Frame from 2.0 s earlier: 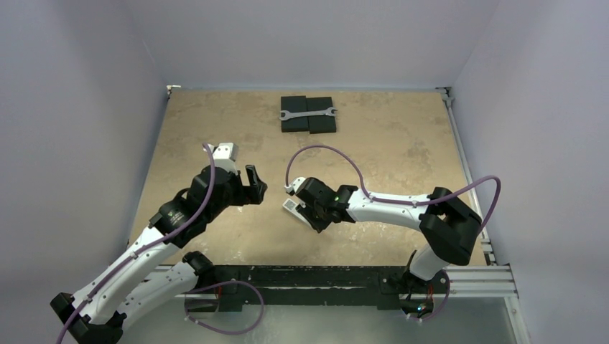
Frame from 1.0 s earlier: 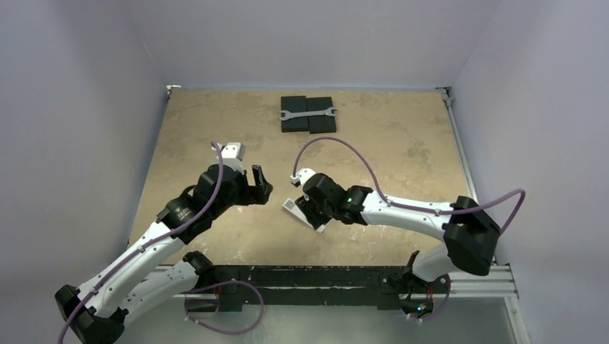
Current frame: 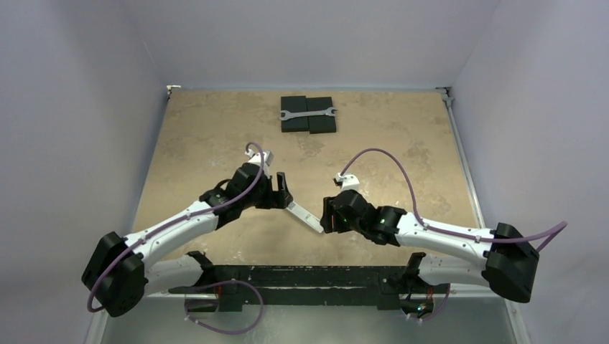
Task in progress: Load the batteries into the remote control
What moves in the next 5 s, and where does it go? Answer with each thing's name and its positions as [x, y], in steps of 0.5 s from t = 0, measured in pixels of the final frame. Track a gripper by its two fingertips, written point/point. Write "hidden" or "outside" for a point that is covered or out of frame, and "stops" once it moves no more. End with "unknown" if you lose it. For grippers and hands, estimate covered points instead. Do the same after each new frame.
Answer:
robot's left gripper: [270, 197]/[291, 198] [281, 196]/[301, 196] [289, 193]/[305, 194] [286, 201]/[301, 202] [284, 207]/[297, 208] [283, 211]/[296, 212] stops

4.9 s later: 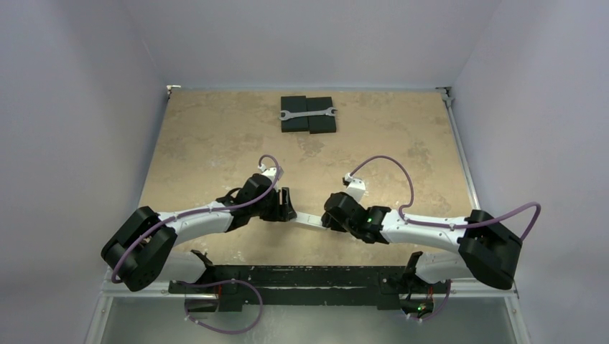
robot's left gripper: [282, 213]/[296, 215] [282, 213]/[296, 215] [282, 213]/[296, 215] [282, 213]/[297, 214] [282, 213]/[297, 214] [283, 213]/[297, 214] [284, 212]/[297, 213] [285, 211]/[298, 212] [285, 209]/[299, 211] [285, 209]/[300, 211] [272, 205]/[290, 206]
robot's right gripper: [323, 217]/[332, 219] [320, 218]/[330, 220] [321, 218]/[330, 220] [320, 217]/[330, 218] [319, 219]/[330, 221] [322, 220]/[329, 221] [321, 221]/[327, 222] [320, 221]/[328, 222] [318, 221]/[329, 222] [315, 219]/[333, 217] [305, 223]/[325, 211]

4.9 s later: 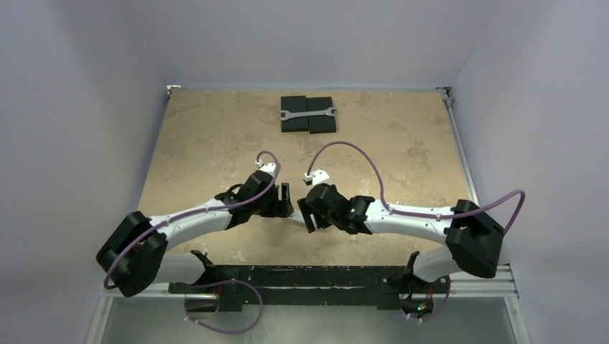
robot's left gripper: [274, 207]/[292, 209] [265, 200]/[284, 201] [264, 202]/[283, 203] [267, 205]/[285, 206] [277, 213]/[294, 212] [289, 206]/[301, 205] [297, 201]/[302, 202] stops
robot's right gripper: [307, 221]/[326, 212] [306, 225]/[325, 210] [310, 228]/[323, 217] [313, 226]/[321, 220] [310, 231]/[318, 227] [311, 222]/[319, 220] [306, 220]/[311, 219] [302, 226]/[304, 225] [303, 227]/[304, 226] [303, 227]/[304, 225] [306, 225]/[313, 221]

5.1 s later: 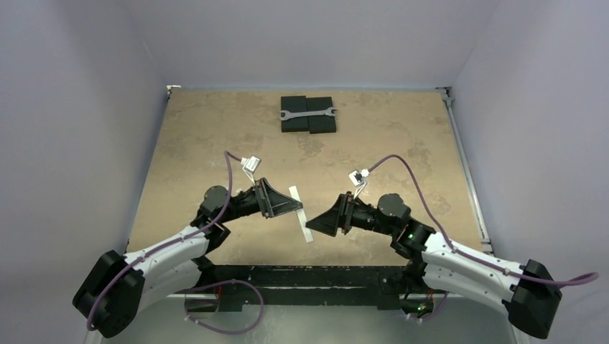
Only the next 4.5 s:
robot's left gripper: [301, 203]/[302, 203] [300, 196]/[305, 196] [302, 200]/[311, 201] [305, 202]/[314, 204] [304, 203]/[313, 204] [298, 199]/[321, 204] [298, 183]/[325, 188] [282, 165]/[311, 172] [262, 168]/[291, 176] unknown
robot's right gripper: [307, 223]/[315, 219] [318, 205]/[338, 202] [332, 201]/[356, 200] [333, 202]/[357, 201] [333, 205]/[357, 204] [333, 205]/[358, 204] [339, 191]/[365, 192] [349, 182]/[377, 183] [360, 181]/[388, 183] unknown

